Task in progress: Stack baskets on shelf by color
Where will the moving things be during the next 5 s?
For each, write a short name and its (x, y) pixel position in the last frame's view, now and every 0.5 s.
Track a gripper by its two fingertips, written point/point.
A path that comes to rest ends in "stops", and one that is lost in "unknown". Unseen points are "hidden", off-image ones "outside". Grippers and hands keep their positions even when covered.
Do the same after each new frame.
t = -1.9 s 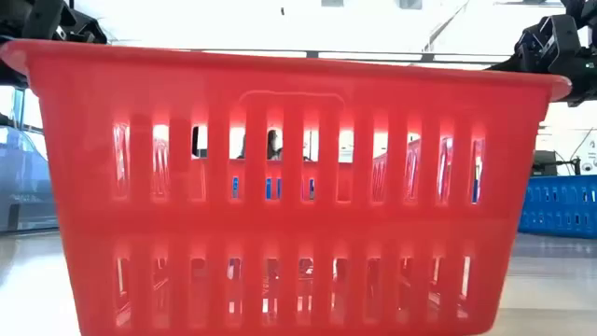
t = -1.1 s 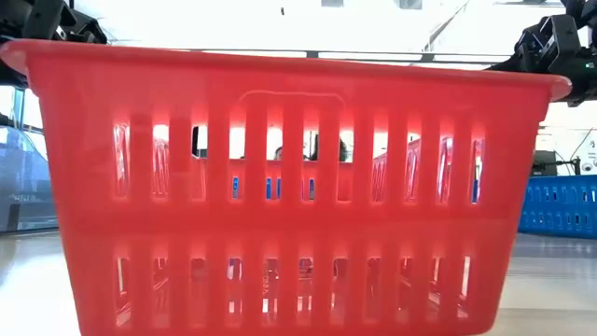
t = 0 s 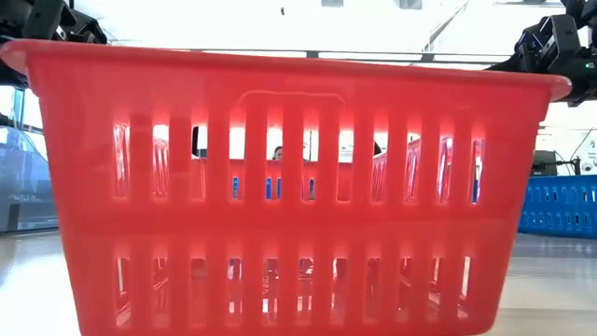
robot's right gripper: (459, 84)/(456, 93) (459, 84)/(456, 93) (459, 84)/(456, 93) (459, 84)/(456, 93) (459, 81)/(456, 93) (458, 65)/(457, 78) (469, 24)/(467, 37) (426, 20)/(427, 33) (393, 13)/(393, 27) (401, 35)/(396, 50) (414, 110)/(406, 120)

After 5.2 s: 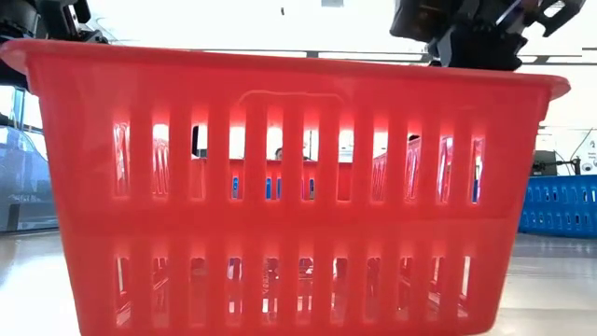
small red plastic basket: hidden hidden hidden (385, 157) (379, 94) (375, 56) hidden (382, 148) (382, 170) stops
robot's right gripper: (417, 134)/(408, 142) (413, 175)/(403, 179) (419, 197)/(418, 198) (413, 133)/(413, 133) (398, 54)/(398, 54) (380, 69)/(380, 69) (384, 115)/(384, 115) (389, 151)/(389, 151) (390, 159)/(390, 159) stops

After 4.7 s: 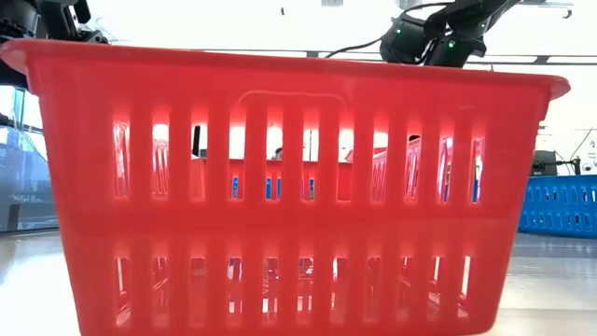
robot's left gripper: (156, 79)/(153, 60) (156, 79)/(153, 60) (156, 79)/(153, 60) (156, 79)/(153, 60) (156, 79)/(153, 60) (156, 79)/(153, 59) (157, 37)/(150, 15) outside outside (223, 3)/outside (216, 29)/(215, 9)
robot's right gripper: (391, 160)/(391, 160) (391, 160)/(391, 160) (391, 160)/(391, 160) (391, 160)/(390, 159) (391, 160)/(390, 158) (388, 153)/(387, 150) (379, 124)/(380, 123) (362, 89)/(364, 89) (365, 75)/(367, 76) (366, 76)/(369, 77) (366, 80)/(368, 81)

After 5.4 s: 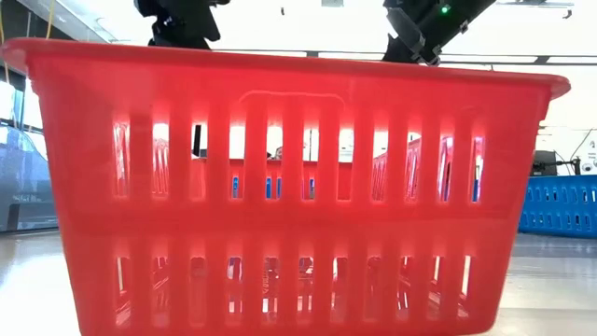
blue plastic basket: (267, 205) (267, 205) (267, 205) (265, 196) (259, 173) (252, 121) hidden (239, 105) (234, 127) (227, 154) (222, 178)
robot's left gripper: (217, 53)/(218, 28) (235, 100)/(236, 83) (248, 140)/(251, 127) (240, 182)/(242, 175) (244, 167)/(244, 167) (241, 75)/(241, 75) (239, 72)/(239, 72) (238, 94)/(238, 94) (236, 131)/(236, 131) (232, 146)/(232, 146) (226, 148)/(226, 148)

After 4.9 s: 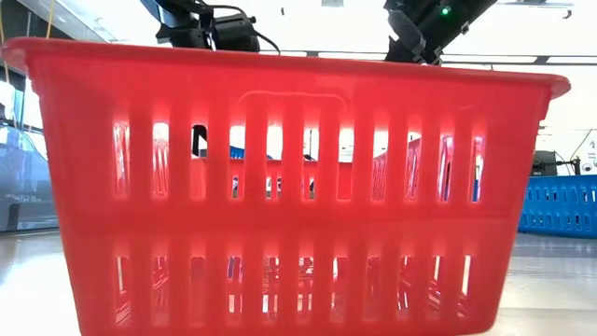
blue plastic basket: (222, 175) (221, 186) (220, 196) stops
robot's left gripper: (226, 148)/(226, 148) (230, 147)/(230, 147) (230, 159)/(230, 159) (230, 158)/(229, 160) (232, 145)/(230, 146) (228, 128)/(227, 128) (230, 95)/(229, 94) (227, 75)/(228, 69) (216, 56)/(217, 46) (210, 49)/(212, 38) (209, 48)/(212, 37)
robot's right gripper: (370, 86)/(373, 86) (370, 86)/(373, 86) (370, 85)/(372, 86) (370, 85)/(372, 86) (370, 85)/(372, 86) (369, 69)/(371, 72) (383, 44)/(384, 50) outside/(442, 0) outside outside outside

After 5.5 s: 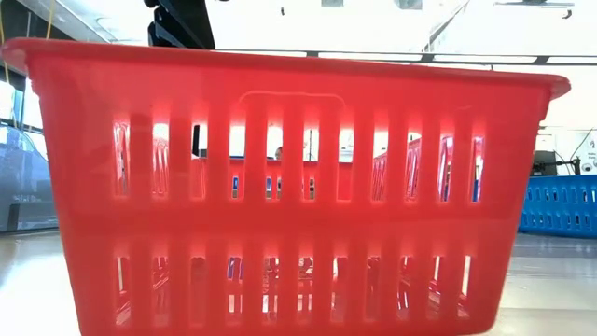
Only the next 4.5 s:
clear plastic bin: hidden hidden hidden hidden (519, 87) (436, 56) (378, 71) (341, 95) (322, 105) (318, 128)
robot's left gripper: (210, 49)/(212, 38) (210, 49)/(212, 38) (210, 49)/(212, 38) (210, 49)/(212, 38) (211, 51)/(214, 40) (213, 53)/(217, 43) (204, 72)/(207, 68) (201, 61)/(205, 56) (197, 55)/(201, 50) (198, 55)/(202, 50)
robot's right gripper: outside outside outside outside outside outside (394, 60)/(394, 60) (345, 97)/(345, 97) (328, 108)/(328, 108) (323, 131)/(323, 131)

